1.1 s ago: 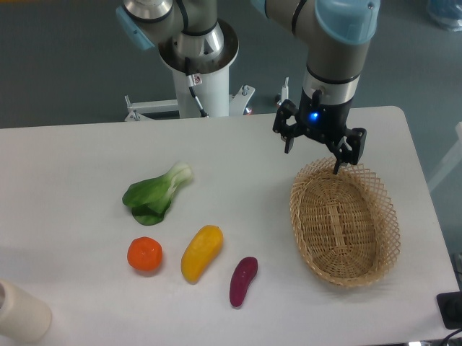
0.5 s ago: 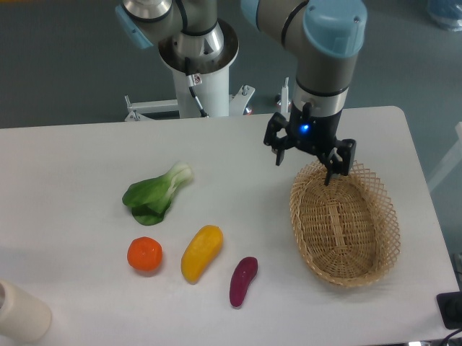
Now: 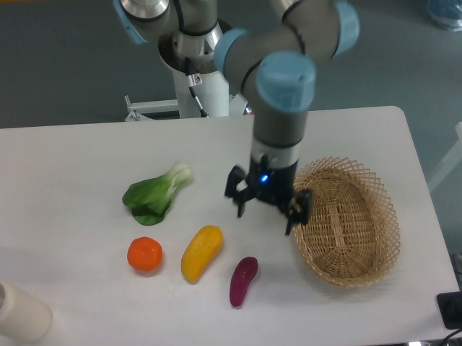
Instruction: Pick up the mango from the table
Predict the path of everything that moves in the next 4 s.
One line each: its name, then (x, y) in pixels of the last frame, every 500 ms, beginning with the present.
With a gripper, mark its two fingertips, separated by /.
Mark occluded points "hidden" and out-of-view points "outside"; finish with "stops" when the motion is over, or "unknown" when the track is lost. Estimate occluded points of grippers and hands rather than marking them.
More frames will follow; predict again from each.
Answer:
yellow mango: (201, 253) (201, 253) (201, 253) (200, 253) (203, 255) (219, 257) (235, 260) (261, 238) (276, 217)
gripper: (287, 229)/(243, 214) (237, 249)/(199, 230) (227, 246)/(193, 228) (214, 248)/(182, 229) (212, 249)/(190, 237) (211, 251)/(196, 242) (248, 255)/(229, 248) (281, 225)/(260, 216) (292, 210)/(271, 200)

